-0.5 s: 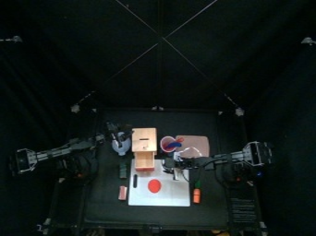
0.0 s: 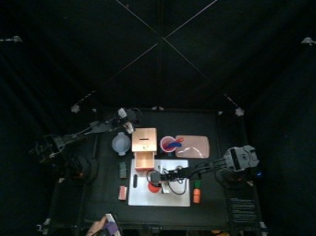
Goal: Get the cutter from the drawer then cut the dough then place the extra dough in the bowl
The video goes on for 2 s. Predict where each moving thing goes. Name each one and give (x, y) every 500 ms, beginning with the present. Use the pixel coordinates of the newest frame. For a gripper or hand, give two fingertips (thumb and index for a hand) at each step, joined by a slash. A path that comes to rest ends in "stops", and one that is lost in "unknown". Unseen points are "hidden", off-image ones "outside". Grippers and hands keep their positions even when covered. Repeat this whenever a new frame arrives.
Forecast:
wooden drawer with red front: (145, 161) (145, 161) (144, 158) (144, 150) (144, 149)
left gripper: (139, 128)/(138, 125) (147, 126)/(147, 124) stops
right gripper: (151, 181)/(152, 184) (146, 183)/(146, 185) (143, 171)/(143, 173) (140, 158)/(140, 160) (139, 161)/(139, 163)
hand on the left: (103, 232)/(106, 217) (108, 232)/(112, 216) (111, 233)/(115, 217) (111, 233)/(115, 218) (109, 232)/(113, 216)

